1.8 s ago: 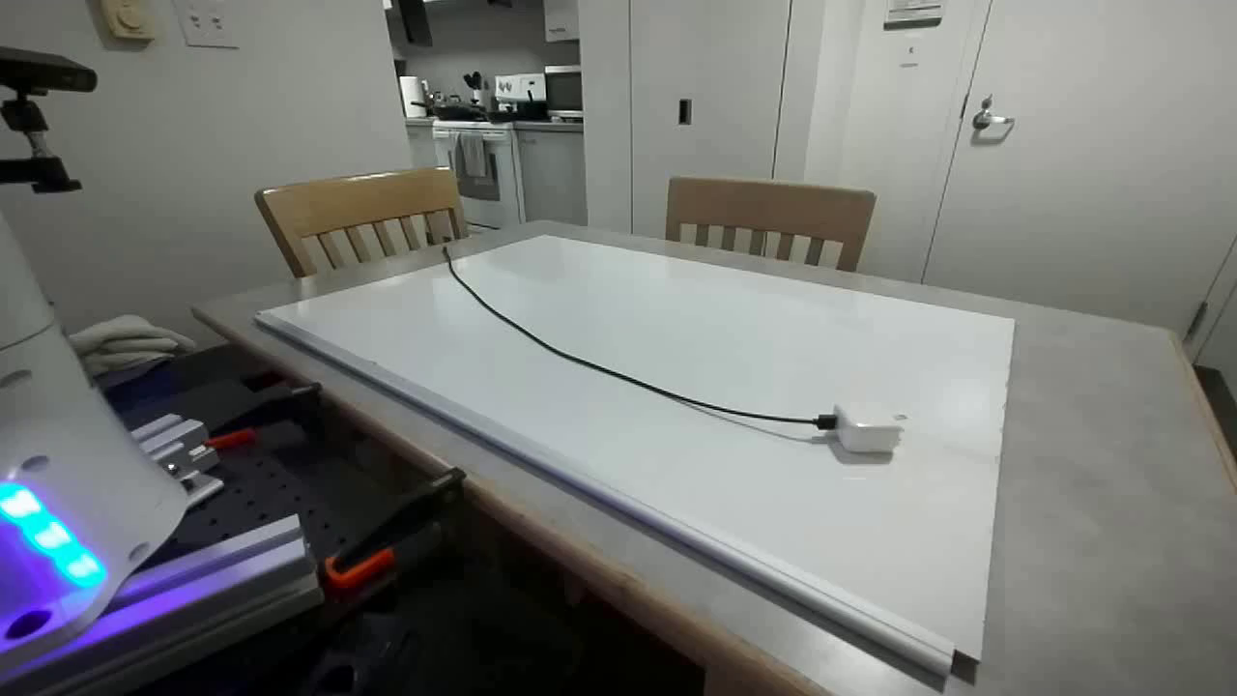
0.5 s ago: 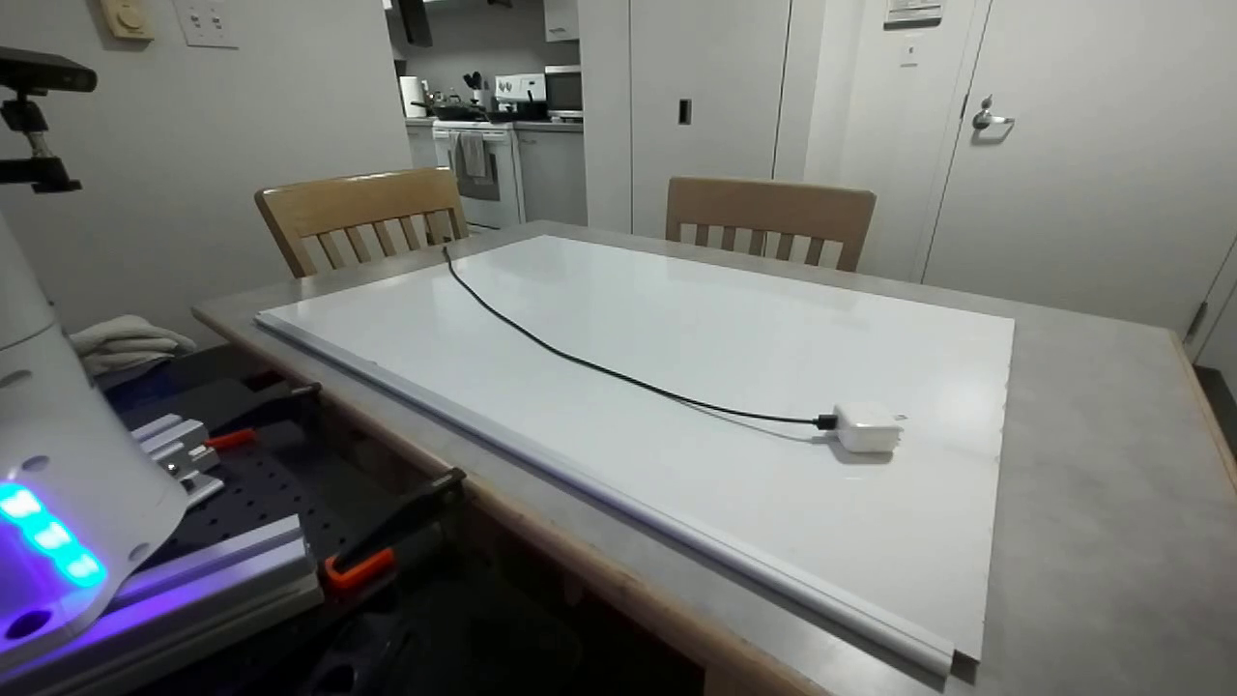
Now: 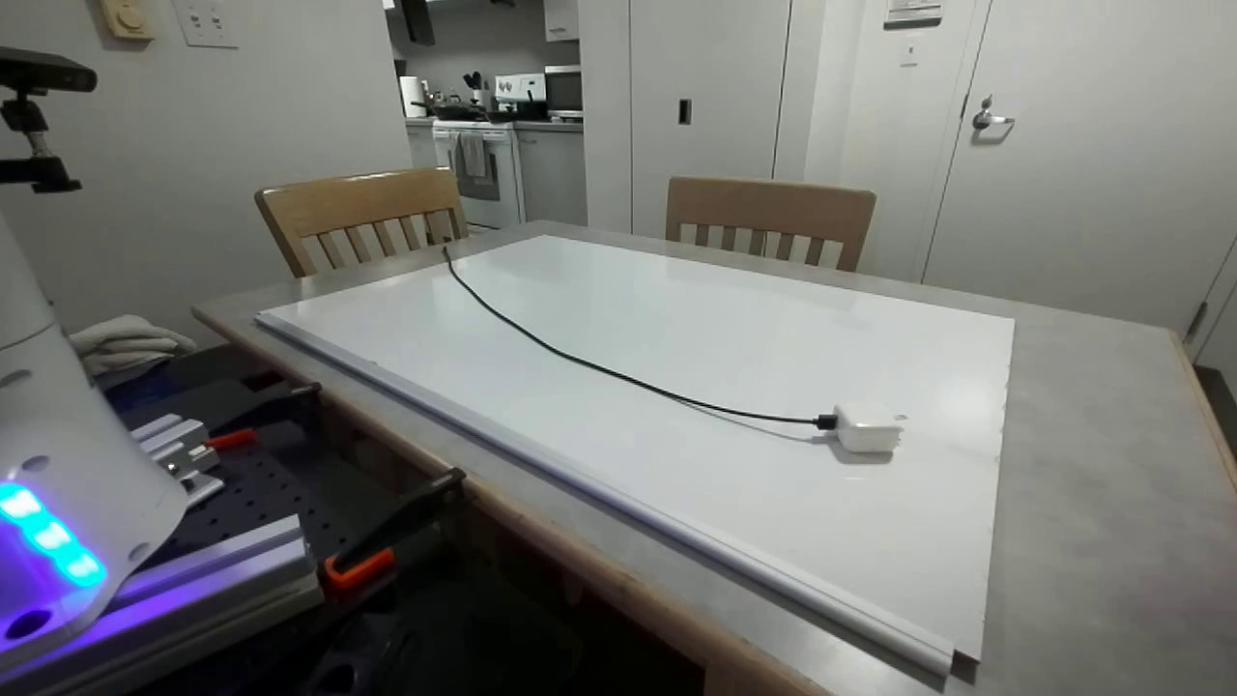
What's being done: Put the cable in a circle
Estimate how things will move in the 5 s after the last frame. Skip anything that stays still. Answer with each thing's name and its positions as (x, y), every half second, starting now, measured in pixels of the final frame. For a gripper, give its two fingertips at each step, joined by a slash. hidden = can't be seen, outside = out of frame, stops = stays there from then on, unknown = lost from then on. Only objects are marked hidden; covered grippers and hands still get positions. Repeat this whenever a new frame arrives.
gripper: (506, 3)/(430, 39) (559, 19)/(476, 59) (575, 25)/(491, 65) (577, 23)/(493, 64) (625, 10)/(536, 63) (694, 50)/(602, 102) (703, 69)/(610, 117) (742, 69)/(646, 118) (823, 89)/(721, 122) (834, 150)/(734, 164) (835, 174)/(736, 179)

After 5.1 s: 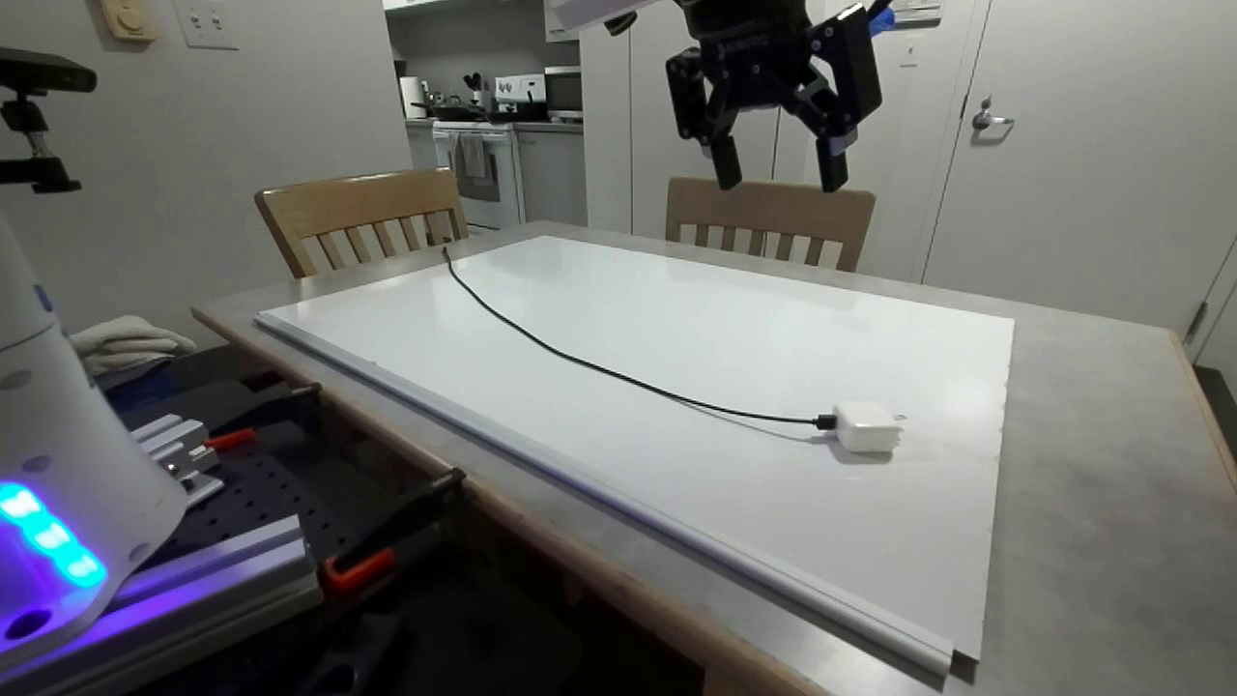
gripper: (837, 184)/(738, 186) (857, 232)/(762, 213) (859, 303)/(772, 264) (861, 413)/(778, 363) (906, 434)/(820, 386) (928, 403)/(855, 360) (912, 424)/(858, 369) (884, 435)/(842, 374) (851, 451)/(812, 389) (868, 464)/(821, 399) (886, 459)/(832, 395)

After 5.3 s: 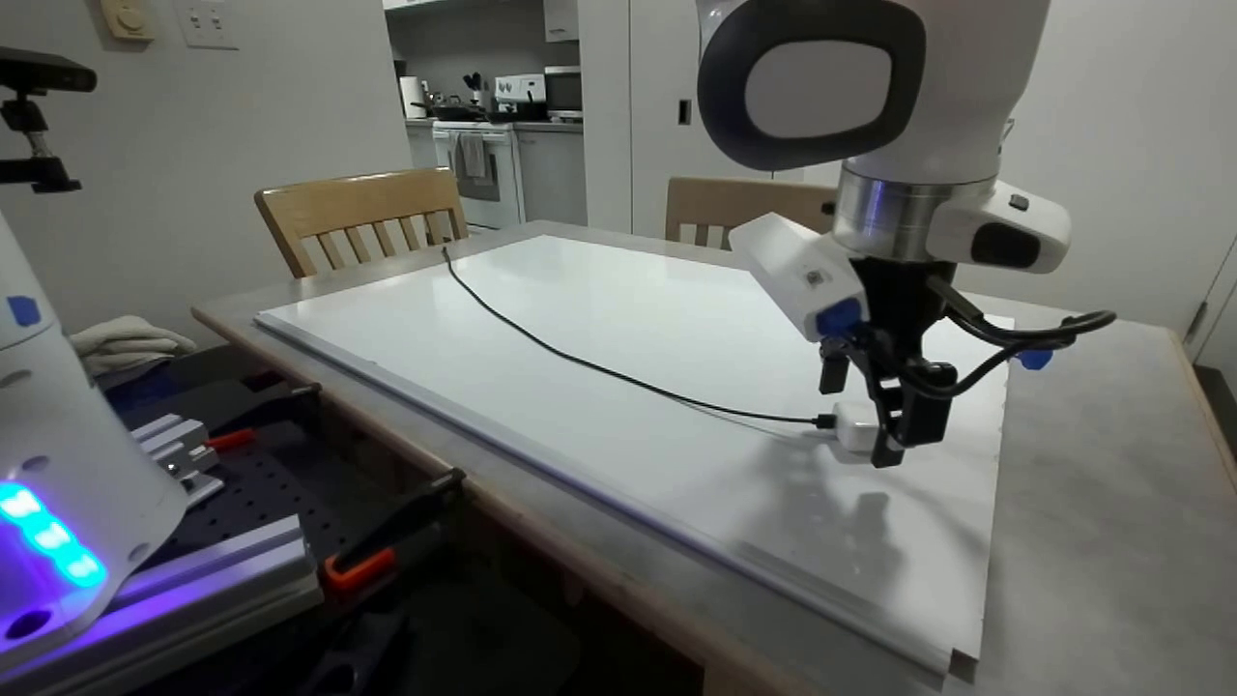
white power adapter: (868, 429) (868, 429) (869, 433) (864, 424) (855, 404) (846, 385) (818, 357) (781, 325) (783, 325) (783, 324) (792, 311)
black cable: (617, 373) (617, 373) (618, 374) (617, 374) (615, 372) (613, 370) (605, 366) (594, 360) (595, 360) (596, 359) (601, 350)
gripper: (887, 461)/(833, 396) (884, 465)/(834, 402) (866, 455)/(833, 413) (863, 452)/(834, 416) (857, 439)/(822, 408) (852, 408)/(811, 385) (838, 359)/(796, 345) (801, 335)/(759, 327) (802, 336)/(760, 328) (802, 336)/(760, 328) (812, 320)/(770, 316)

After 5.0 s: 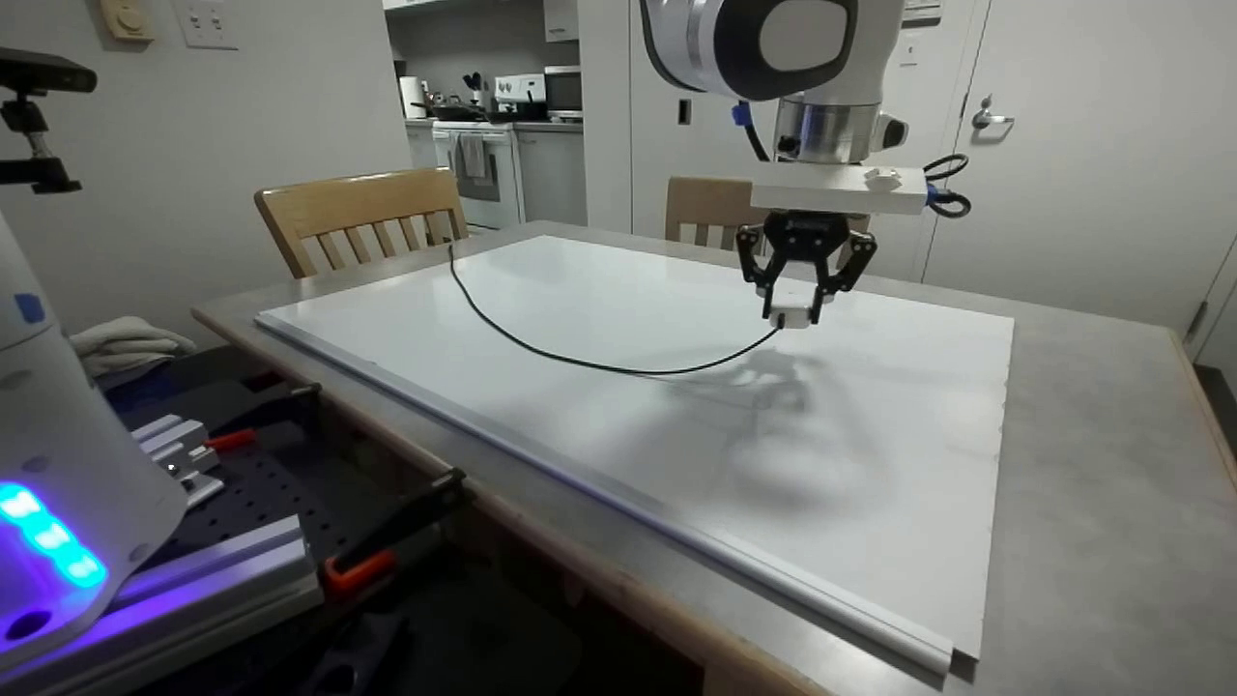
white power adapter: (792, 311) (784, 302) (776, 292) (770, 285) (767, 283) (762, 281) (755, 276) (751, 265) (733, 257) (706, 251) (690, 242)
black cable: (601, 350) (610, 344) (620, 338) (628, 334) (632, 332) (635, 328) (636, 323) (636, 317) (629, 313) (620, 309) (615, 303)
gripper: (812, 320)/(770, 316) (830, 298)/(795, 303) (795, 286)/(771, 295) (795, 287)/(770, 296) (791, 283)/(773, 294) (785, 275)/(779, 289) (771, 272)/(772, 287) (768, 261)/(774, 276) (719, 238)/(733, 250) (700, 241)/(716, 252) (694, 235)/(714, 243)

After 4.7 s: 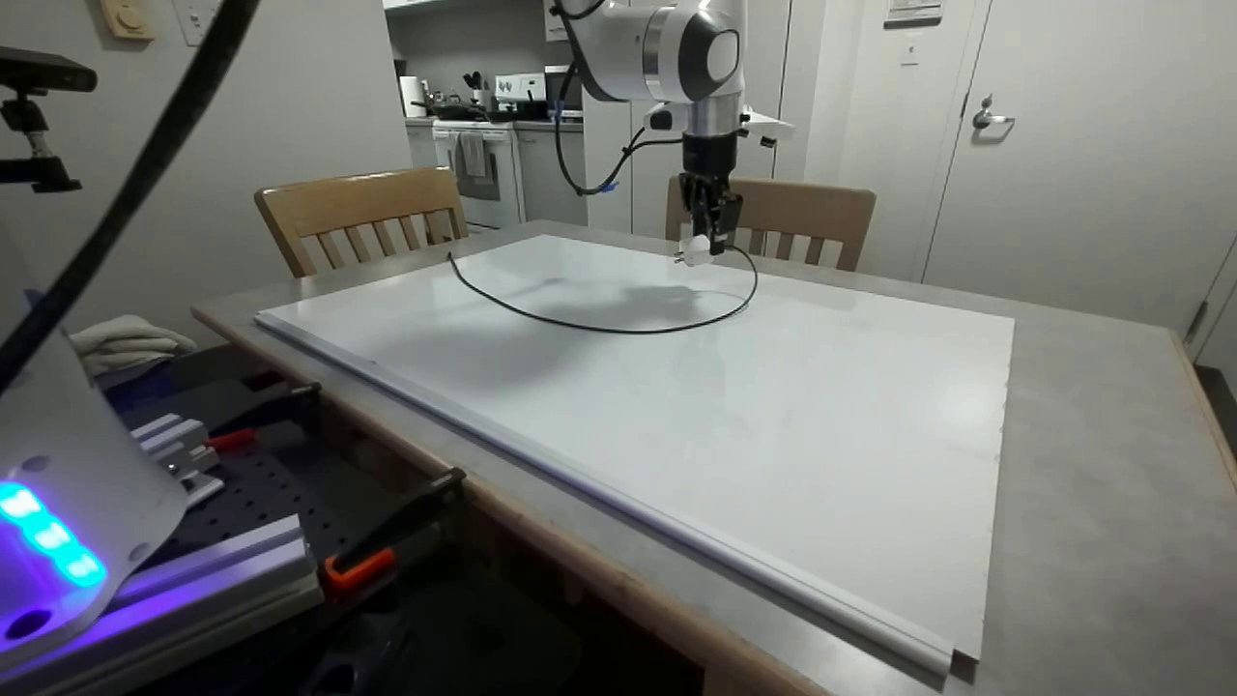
white power adapter: (698, 249) (685, 240) (669, 238) (642, 238) (613, 246) (606, 261) (603, 273) stops
gripper: (700, 241)/(716, 252) (684, 227)/(706, 233) (662, 226)/(686, 229) (636, 230)/(660, 234) (608, 240)/(630, 245) (596, 243)/(619, 249) (601, 227)/(640, 237) (633, 212)/(668, 219) (626, 219)/(651, 224) (600, 201)/(611, 198) (585, 203)/(584, 194)

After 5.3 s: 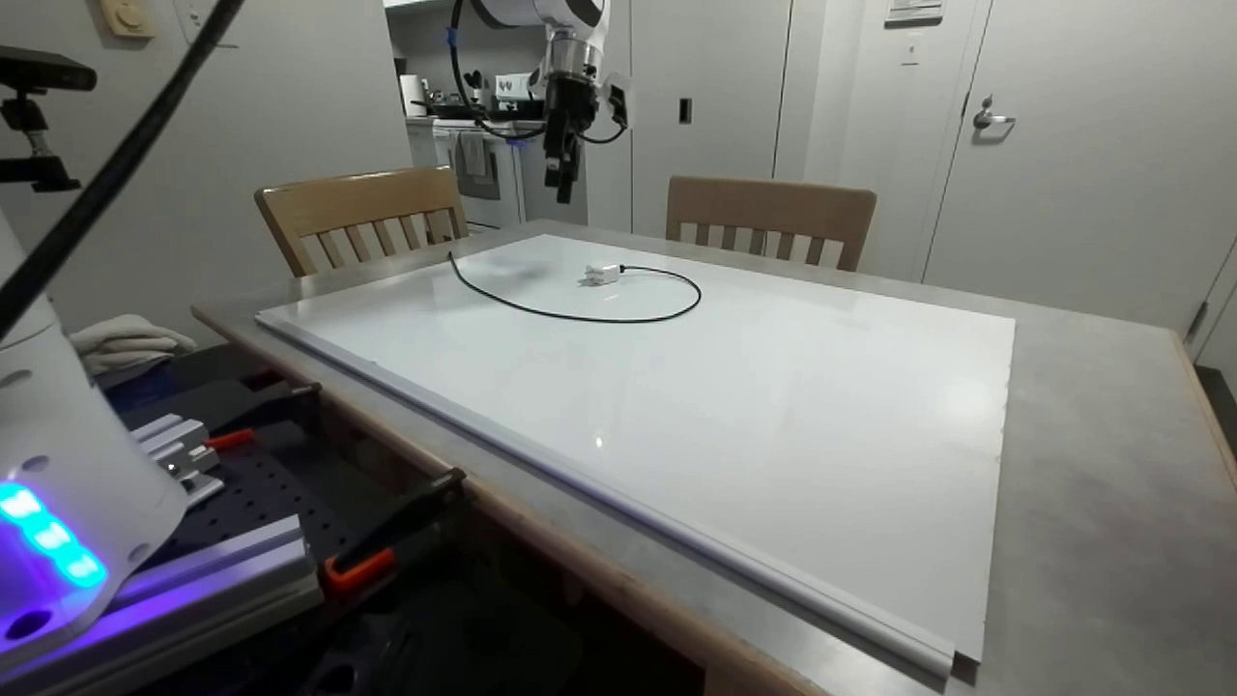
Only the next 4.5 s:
gripper: (563, 204)/(554, 189) (545, 205)/(535, 190) (535, 195)/(523, 175) (499, 164)/(479, 138) (484, 178)/(463, 148) (485, 197)/(461, 168) (491, 217)/(464, 189) (483, 217)/(451, 189) (454, 213)/(416, 188) (458, 215)/(416, 190)

